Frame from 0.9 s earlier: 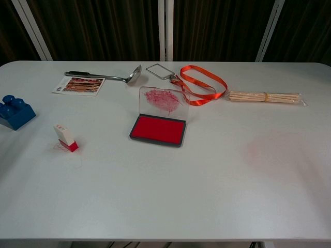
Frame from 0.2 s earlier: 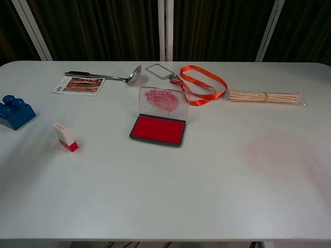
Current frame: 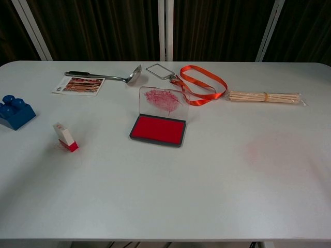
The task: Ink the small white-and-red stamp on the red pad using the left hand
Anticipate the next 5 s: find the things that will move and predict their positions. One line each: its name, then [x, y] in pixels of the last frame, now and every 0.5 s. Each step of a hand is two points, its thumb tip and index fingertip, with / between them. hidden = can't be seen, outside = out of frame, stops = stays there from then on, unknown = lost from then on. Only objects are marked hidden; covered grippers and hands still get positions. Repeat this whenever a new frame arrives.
small white-and-red stamp: [66, 137] [66, 137] [66, 137] [66, 137] [66, 137] [65, 137] [64, 137] [63, 136] [73, 127] [116, 104] [145, 111]
left robot hand: outside [0, 129]/[41, 84] [26, 145]/[66, 103] [47, 147]/[77, 119] [55, 146]/[76, 127] [58, 144]/[73, 131] [61, 143]/[68, 135] [64, 141]/[66, 135] [74, 132]/[76, 125] [118, 108]/[120, 100] [148, 115]/[150, 107]

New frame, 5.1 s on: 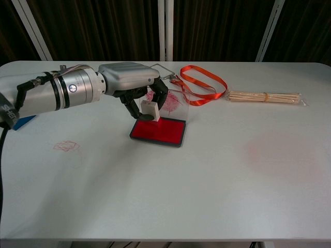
small white-and-red stamp: [150, 114] [156, 121] [156, 122] [152, 110] [93, 111] [67, 128] [63, 136] [66, 136] [68, 133] [68, 133] [65, 135]
left robot hand: [154, 118]/[156, 110] [160, 125]/[162, 117] [160, 126]/[161, 118] [155, 113]/[156, 105] [96, 114]/[98, 106] [69, 131]/[71, 123] [66, 139]/[67, 132] [67, 138]/[71, 132] [66, 135]/[75, 130] [62, 134]/[73, 129] [56, 135]/[67, 130]

